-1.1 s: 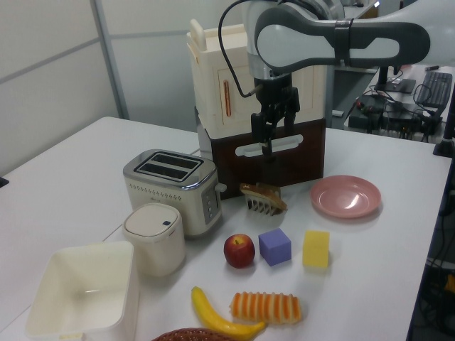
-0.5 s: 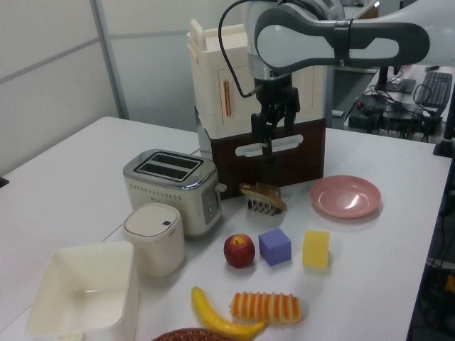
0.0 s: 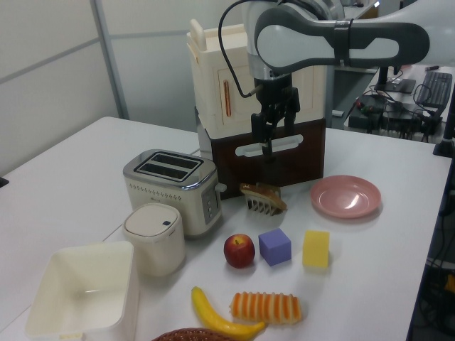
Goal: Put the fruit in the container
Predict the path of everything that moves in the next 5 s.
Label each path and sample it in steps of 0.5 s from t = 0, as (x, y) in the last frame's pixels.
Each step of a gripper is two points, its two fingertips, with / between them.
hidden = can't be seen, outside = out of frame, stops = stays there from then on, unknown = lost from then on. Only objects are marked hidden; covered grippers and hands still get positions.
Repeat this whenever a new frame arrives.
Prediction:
yellow banana: (220, 322) (220, 322) (220, 322) (220, 322) (220, 322) (221, 322) (220, 320) (218, 305) (218, 274) (190, 250) (128, 253)
orange striped bread roll: (266, 308) (266, 308) (266, 308) (266, 308) (266, 308) (266, 308) (267, 301) (269, 277) stops
gripper: (289, 134)/(269, 153) (289, 134)/(269, 153) (269, 155)/(247, 175) (231, 207)/(198, 225) (222, 266)/(189, 285) (221, 290)/(190, 310) (210, 308)/(197, 317) (203, 295)/(191, 302) (211, 262)/(198, 268) (182, 232)/(169, 237) (110, 229)/(96, 232)

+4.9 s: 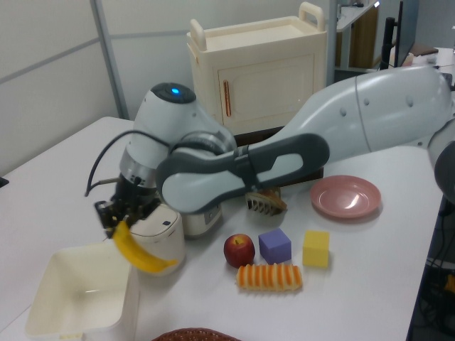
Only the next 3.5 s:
yellow banana: (138, 254) (95, 251) (70, 256) (78, 299) (86, 313) (92, 314) stops
gripper: (126, 231)/(111, 235) (85, 224)/(70, 225) (64, 226)/(49, 224) (73, 239)/(45, 236) (86, 241)/(46, 239) (135, 214)/(96, 221) (217, 159)/(190, 177) (264, 127)/(247, 145)

